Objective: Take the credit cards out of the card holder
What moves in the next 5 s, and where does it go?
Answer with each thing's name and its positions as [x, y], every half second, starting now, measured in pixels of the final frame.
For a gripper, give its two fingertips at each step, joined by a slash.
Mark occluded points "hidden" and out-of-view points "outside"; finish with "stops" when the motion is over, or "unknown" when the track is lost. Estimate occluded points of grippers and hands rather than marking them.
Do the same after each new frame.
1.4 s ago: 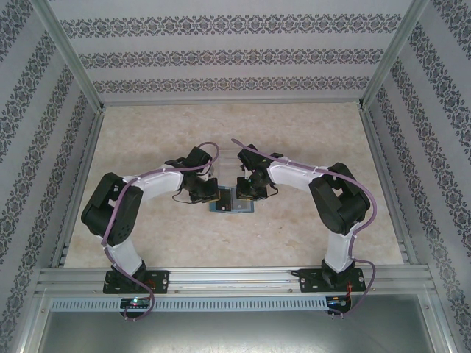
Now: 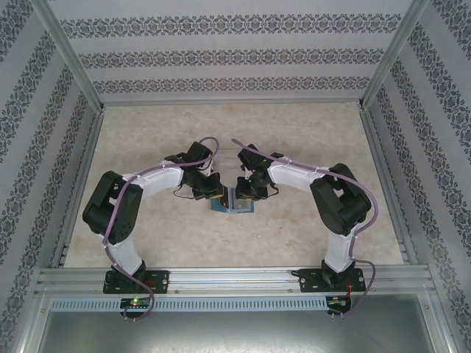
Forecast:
black credit card: [224, 197] [224, 189] [224, 181] [226, 171] [230, 156] [230, 159] [230, 165] [229, 171] stops
robot's left gripper: [224, 196]/[224, 195] [223, 191]/[223, 191] [221, 183]/[221, 183] [227, 173]/[227, 173] [231, 155]/[231, 155] [231, 158]/[231, 158] [232, 164]/[232, 164] [231, 171]/[231, 171] [231, 168]/[231, 173] [231, 155]/[232, 161] [230, 156]/[231, 164]
robot's right gripper: [238, 196]/[243, 197] [239, 188]/[246, 189] [249, 184]/[256, 185] [265, 178]/[272, 179] [272, 180]/[278, 182] [275, 181]/[282, 183] stops

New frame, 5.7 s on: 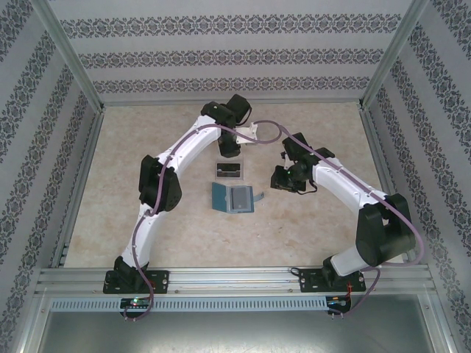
blue card holder: [233, 199] [233, 199] [233, 199] [233, 199] [230, 199] [225, 199] [220, 199] stops
black credit card: [240, 199] [240, 199] [240, 199] [240, 199] [237, 198] [232, 198] [227, 198] stops
robot's left gripper: [234, 147]/[235, 154] [229, 146]/[236, 151] [234, 171]/[241, 170] [246, 189]/[253, 188] [246, 200]/[253, 198] [237, 199]/[246, 198] [225, 199]/[237, 199] [221, 197]/[233, 198] [224, 196]/[233, 197] [233, 200]/[238, 200] [236, 202]/[241, 202]
robot's right gripper: [273, 184]/[279, 186] [251, 188]/[257, 189] [250, 191]/[255, 192] [255, 191]/[260, 192] [255, 192]/[260, 193] [255, 192]/[260, 193] [255, 192]/[261, 193] [254, 192]/[260, 193] [242, 189]/[247, 190] [240, 195]/[245, 196] [243, 198]/[246, 199]

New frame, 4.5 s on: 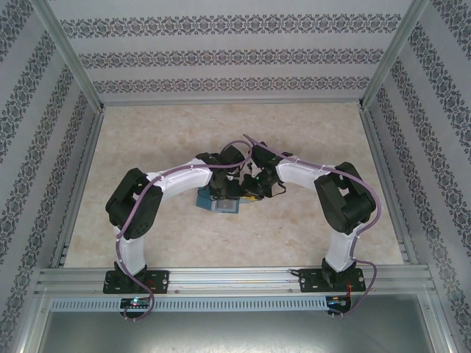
blue card holder: [219, 199] [219, 199] [219, 199] [223, 200] [227, 201] [232, 201] stops
black credit card: [225, 199] [226, 199] [226, 199] [230, 199] [234, 200] [238, 200] stops
robot's left gripper: [233, 200]/[238, 200] [236, 202]/[241, 202] [227, 200]/[237, 200] [217, 197]/[228, 198] [219, 199]/[221, 199] [220, 204]/[224, 205] [210, 205]/[217, 206] [209, 198]/[216, 199] [226, 193]/[230, 192] [235, 195]/[239, 194] [236, 196]/[239, 196]
robot's right gripper: [240, 195]/[245, 196] [243, 198]/[246, 199] [243, 197]/[247, 198] [245, 197]/[248, 198] [246, 197]/[250, 198] [257, 197]/[261, 198] [257, 198]/[261, 198] [257, 197]/[261, 198] [251, 191]/[255, 192] [246, 191]/[251, 192] [246, 191]/[250, 192]

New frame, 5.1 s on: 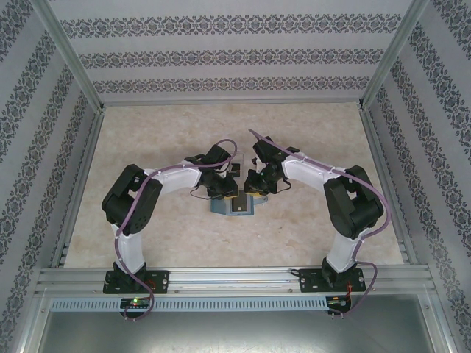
black credit card: [239, 201] [239, 201] [238, 201] [235, 201] [235, 201] [235, 201] [235, 201] [233, 201] [230, 201] stops
robot's left gripper: [236, 197]/[239, 196] [235, 197]/[239, 196] [234, 197]/[238, 196] [230, 197]/[237, 195] [229, 197]/[237, 195] [230, 199]/[237, 197] [232, 197]/[234, 197] [231, 195]/[231, 194] [225, 194]/[225, 194] [225, 195]/[226, 195] [230, 196]/[233, 196]

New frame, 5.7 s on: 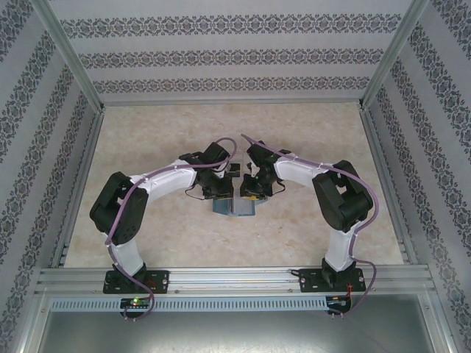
black credit card: [232, 201] [229, 201] [228, 200] [226, 197] [225, 195] [224, 190] [225, 181] [227, 172] stops
robot's left gripper: [232, 198]/[234, 198] [231, 198]/[231, 198] [230, 196]/[230, 196] [231, 192]/[231, 192] [230, 194]/[230, 194] [226, 189]/[226, 189] [227, 179]/[227, 179] [230, 167]/[230, 167] [230, 164]/[230, 164] stops
robot's right gripper: [242, 195]/[247, 196] [242, 195]/[247, 197] [244, 196]/[249, 197] [245, 194]/[250, 195] [245, 194]/[251, 195] [249, 193]/[254, 193] [256, 188]/[261, 189] [259, 188]/[265, 189] stops

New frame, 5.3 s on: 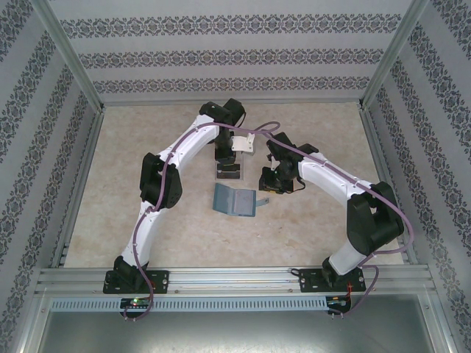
robot's left gripper: [232, 159]/[232, 163] [236, 153]/[239, 156] [239, 156]/[242, 157] [237, 168]/[240, 168] [245, 189]/[248, 189] [250, 193]/[253, 193] [252, 202]/[255, 202] [248, 205]/[255, 204] [238, 203]/[246, 202] [231, 199]/[241, 200] [231, 199]/[238, 199]
robot's right gripper: [261, 188]/[266, 189] [260, 188]/[266, 189] [259, 187]/[264, 188] [255, 191]/[261, 192] [256, 197]/[261, 199] [258, 202]/[263, 203] stops

